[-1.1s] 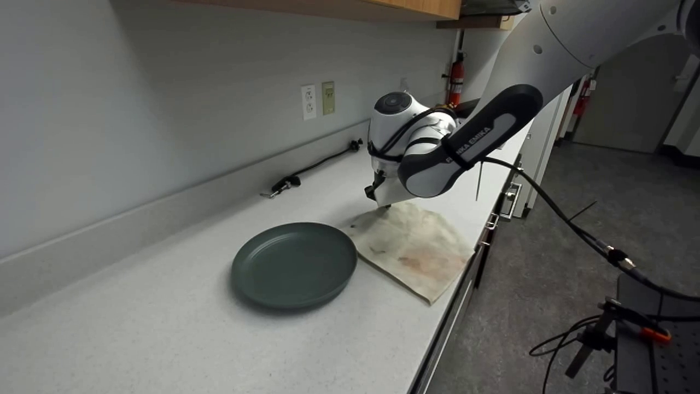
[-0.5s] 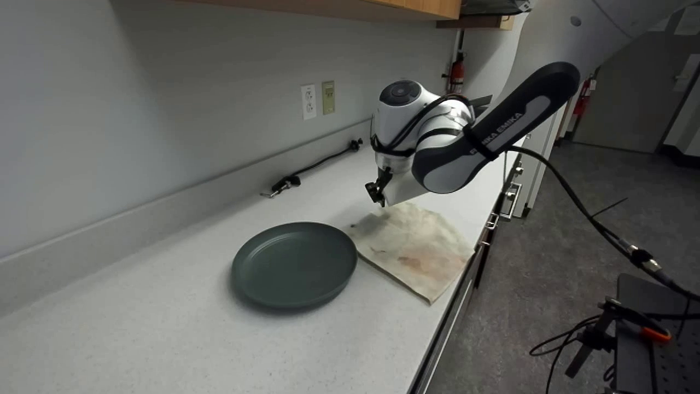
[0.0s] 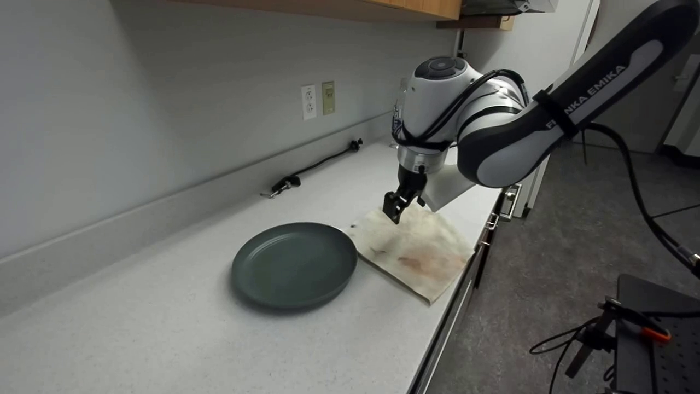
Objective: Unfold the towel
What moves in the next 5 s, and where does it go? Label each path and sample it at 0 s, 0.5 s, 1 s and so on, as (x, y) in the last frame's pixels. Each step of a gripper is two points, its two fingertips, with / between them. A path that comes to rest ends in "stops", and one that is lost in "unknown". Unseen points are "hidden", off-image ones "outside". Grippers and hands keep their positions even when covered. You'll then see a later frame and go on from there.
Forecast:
stained cream towel: (413, 246) (413, 246) (413, 246) (407, 244) (397, 236) (392, 231) stops
gripper: (419, 204)/(395, 220) (415, 222)/(407, 228) (407, 239)/(407, 239) (399, 237)/(399, 238) (392, 227)/(392, 228) (375, 216)/(374, 216) (365, 216)/(365, 216) (369, 211)/(369, 211) (398, 203)/(397, 203) (430, 192)/(430, 192) (458, 182)/(450, 192)

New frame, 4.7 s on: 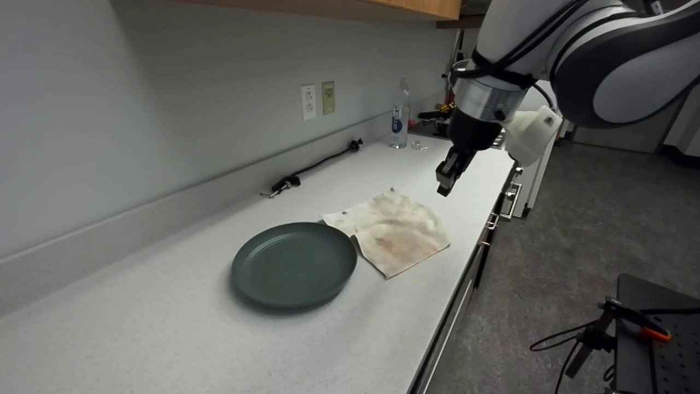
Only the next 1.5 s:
gripper: (444, 190)/(442, 192) (467, 174)/(454, 191) (475, 162)/(457, 187) (478, 164)/(461, 189)

